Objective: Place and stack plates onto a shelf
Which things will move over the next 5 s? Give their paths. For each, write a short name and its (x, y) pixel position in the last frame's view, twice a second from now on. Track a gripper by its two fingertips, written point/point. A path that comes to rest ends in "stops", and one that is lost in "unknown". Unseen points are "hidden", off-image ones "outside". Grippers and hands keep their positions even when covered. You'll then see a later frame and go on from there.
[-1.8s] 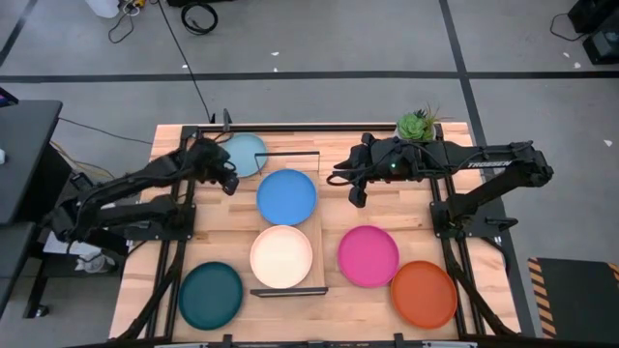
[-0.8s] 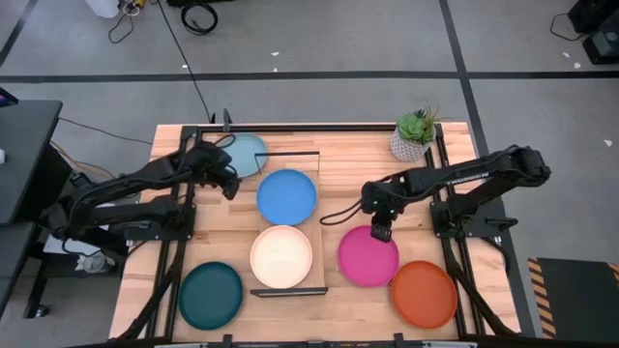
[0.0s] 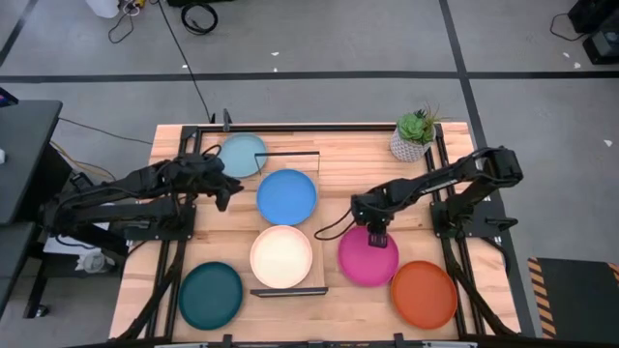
magenta plate: (368, 256) (364, 247) (348, 220) (319, 200) (298, 198) (285, 198) stops
robot's left gripper: (241, 183)/(244, 188) (245, 182)/(247, 187) (246, 186)/(248, 191) (247, 179)/(249, 184) (247, 179)/(249, 184) (248, 188)/(250, 194) (247, 197)/(248, 203) stops
robot's right gripper: (371, 232)/(371, 228) (369, 227)/(369, 226) (371, 209)/(371, 208) (344, 183)/(344, 183) (316, 187)/(317, 187) (309, 187)/(312, 186) (309, 182)/(312, 180) (340, 239)/(339, 235) (379, 270)/(377, 266) (408, 273)/(406, 268) (411, 271)/(407, 263)

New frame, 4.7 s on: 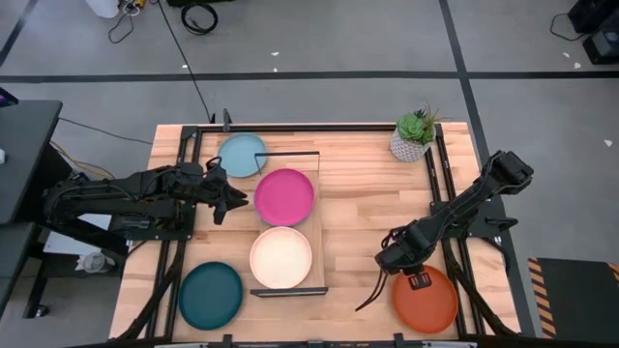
orange plate: (425, 299) (424, 298) (416, 295) (395, 283) (368, 259) (340, 233) (313, 206) (296, 194) (290, 191) stops
robot's right gripper: (409, 271)/(407, 264) (410, 270)/(407, 265) (407, 265)/(407, 265) (398, 254)/(398, 254) (386, 233)/(386, 233) (368, 207)/(368, 207) (340, 195)/(340, 195) (324, 184)/(324, 184) (317, 184)/(317, 184) stops

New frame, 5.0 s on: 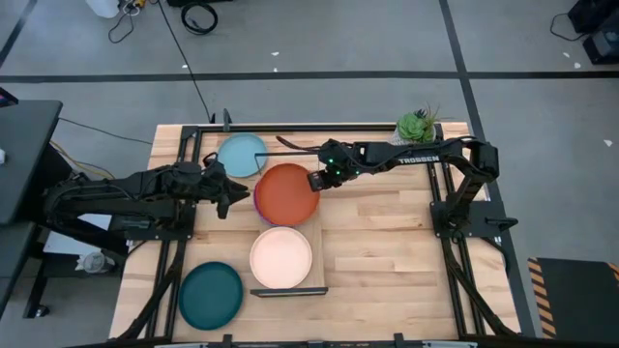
dark teal plate: (211, 295) (211, 295) (211, 295) (211, 295) (211, 295) (211, 295) (211, 295) (211, 295) (211, 295) (210, 300) (221, 308)
robot's left gripper: (248, 188)/(250, 194) (250, 186)/(253, 191) (249, 188)/(252, 192) (248, 189)/(251, 193) (249, 191)/(252, 194) (235, 207)/(237, 211) (225, 240)/(226, 245) (222, 257)/(222, 265) (222, 259)/(222, 267) (223, 267)/(223, 275) (221, 276)/(221, 277)
robot's right gripper: (316, 184)/(317, 184) (315, 181)/(318, 179) (331, 156)/(333, 152) (331, 141)/(333, 136) (328, 125)/(330, 121) (330, 102)/(332, 98) (331, 107)/(334, 103) (331, 108)/(333, 104) (329, 106)/(332, 101) (328, 108)/(330, 103) (327, 110)/(329, 105)

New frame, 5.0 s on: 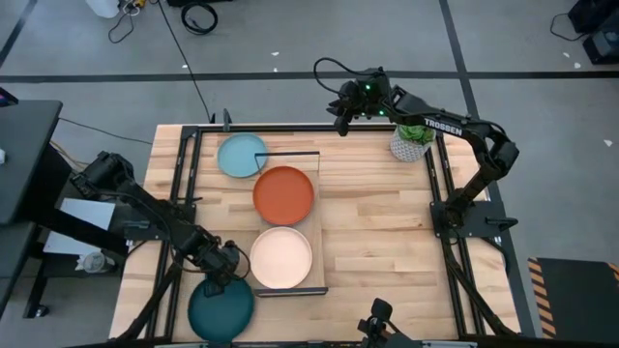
dark teal plate: (221, 308) (219, 299) (213, 286) (244, 208) (268, 188) (282, 189) (284, 193) stops
robot's left gripper: (221, 276)/(221, 277) (213, 267)/(213, 268) (203, 264)/(203, 265) (227, 199)/(228, 199) (247, 195)/(248, 195) (256, 191)/(256, 191) (254, 191)/(259, 191) (242, 186)/(249, 187) (242, 183)/(244, 183) (233, 174)/(233, 173) (233, 155)/(234, 155)

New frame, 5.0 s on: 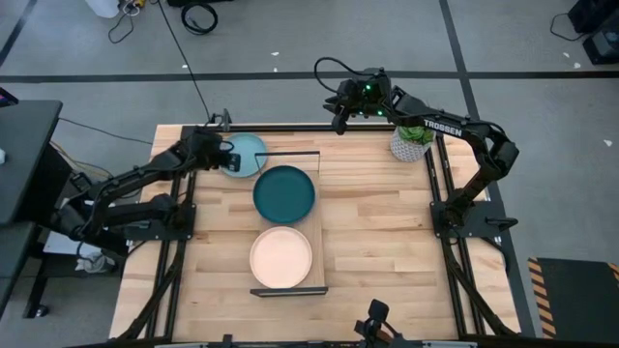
light blue plate: (242, 155) (242, 155) (242, 155) (233, 156) (224, 131) (241, 118) (270, 150) (285, 194) (281, 256) (272, 253) (279, 254)
robot's left gripper: (233, 155)/(234, 155) (233, 165)/(238, 172) (233, 172)/(238, 181) (234, 177)/(235, 178) (232, 156)/(233, 157) (251, 132)/(251, 134) (268, 174)/(268, 175) (272, 215)/(272, 216) (265, 275)/(265, 276) (254, 278)/(254, 279) (256, 276)/(255, 277)
robot's right gripper: (323, 106)/(325, 101) (323, 106)/(325, 102) (322, 104)/(325, 100) (322, 106)/(324, 101) (322, 106)/(324, 101) (322, 105)/(324, 100) (325, 102)/(327, 98) (330, 96)/(332, 92) (323, 110)/(325, 105) (318, 140)/(320, 136) (322, 152)/(324, 147)

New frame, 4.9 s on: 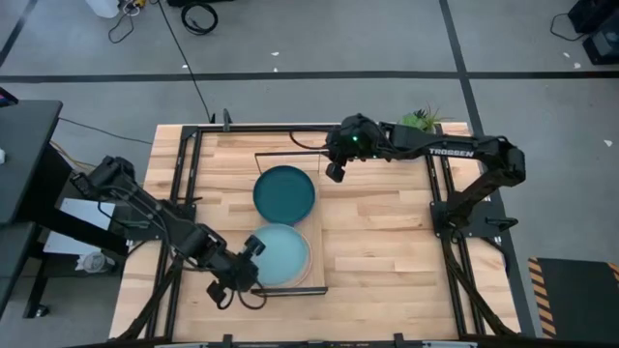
robot's left gripper: (254, 278)/(253, 279) (257, 276)/(256, 278) (262, 279)/(259, 283) (267, 282)/(264, 289) (257, 269)/(254, 276) (242, 237)/(242, 238) (240, 229)/(241, 230) (220, 184)/(220, 185) (213, 175)/(213, 175) (214, 176)/(214, 176) (222, 185)/(222, 185)
robot's right gripper: (321, 153)/(323, 148) (321, 156)/(323, 151) (320, 156)/(322, 151) (321, 163)/(323, 158) (321, 163)/(323, 158) (338, 138)/(340, 133) (354, 114)/(357, 109) (376, 94)/(377, 92) (372, 114)/(372, 114) (398, 126)/(398, 125) (398, 141)/(398, 141)

